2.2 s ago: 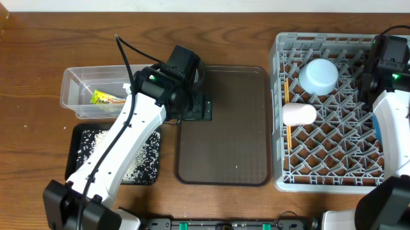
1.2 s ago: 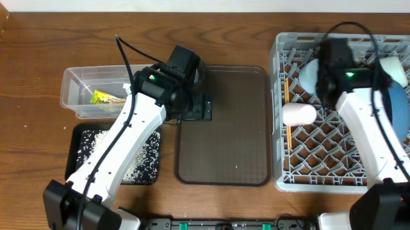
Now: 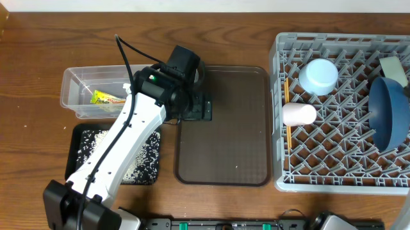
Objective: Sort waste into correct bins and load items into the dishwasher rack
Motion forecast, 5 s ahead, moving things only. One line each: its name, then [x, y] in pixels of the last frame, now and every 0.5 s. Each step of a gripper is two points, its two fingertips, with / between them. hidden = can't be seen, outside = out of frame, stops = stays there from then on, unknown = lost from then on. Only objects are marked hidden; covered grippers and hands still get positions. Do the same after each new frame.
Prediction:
large dark blue bowl: [389, 114] [376, 114] [342, 125] stops
robot's right gripper: outside [402, 104]/[402, 104] [393, 112]/[393, 112] [362, 115]/[362, 115] [356, 119]/[356, 119] [324, 91]/[337, 98] [326, 85]/[351, 92] [336, 89]/[365, 97] [342, 86]/[374, 93] [329, 82]/[373, 77] [313, 102]/[361, 92]

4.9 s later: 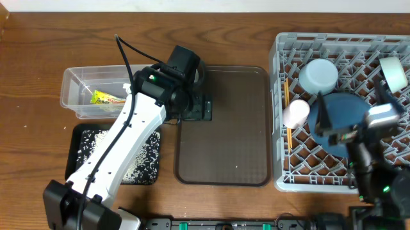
robot's left gripper: [179, 112]/[209, 113] [179, 112]/[209, 113] [179, 112]/[209, 113] [179, 112]/[209, 113] [179, 112]/[209, 113] [179, 112]/[209, 113] [176, 115]/[206, 116] [166, 139]/[195, 141] [165, 140]/[191, 144] [160, 142]/[186, 146] [148, 138]/[174, 140]
robot's right gripper: [318, 95]/[369, 83] [304, 118]/[346, 111] [293, 134]/[329, 127] [297, 133]/[334, 129] stops

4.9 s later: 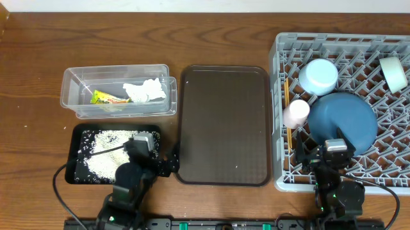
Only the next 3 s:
robot's left gripper: [151, 139]/[177, 141] [132, 133]/[159, 132] [126, 129]/[157, 133] stops

